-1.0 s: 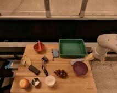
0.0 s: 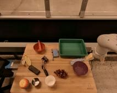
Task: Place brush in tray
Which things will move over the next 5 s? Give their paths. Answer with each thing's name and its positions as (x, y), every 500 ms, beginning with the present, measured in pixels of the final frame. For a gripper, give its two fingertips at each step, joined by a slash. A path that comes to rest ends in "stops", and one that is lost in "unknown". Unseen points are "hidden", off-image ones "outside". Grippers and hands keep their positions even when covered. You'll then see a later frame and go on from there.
robot's right gripper: (88, 60)/(103, 63) (88, 60)/(103, 63) (88, 60)/(102, 62) (79, 58)/(92, 57) (65, 57)/(77, 53) (60, 57)/(72, 52) (59, 59)/(71, 54) (49, 62)/(60, 56) (44, 63)/(54, 57) (42, 64)/(53, 58) (40, 67)/(50, 61)

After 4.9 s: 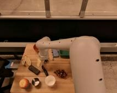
black-handled brush: (45, 66) (45, 66) (45, 66) (47, 66) (48, 64) (50, 61) (55, 55) (62, 52) (65, 51) (64, 51) (65, 50)
robot's right gripper: (40, 66)/(50, 60) (40, 68)/(50, 63) (43, 68)/(49, 64) (45, 66)/(46, 65) (46, 64)/(47, 64) (48, 60)/(49, 59) (53, 54)/(53, 54) (60, 50)/(61, 50) (63, 49)/(65, 49) (59, 49)/(68, 49) (59, 49)/(69, 49)

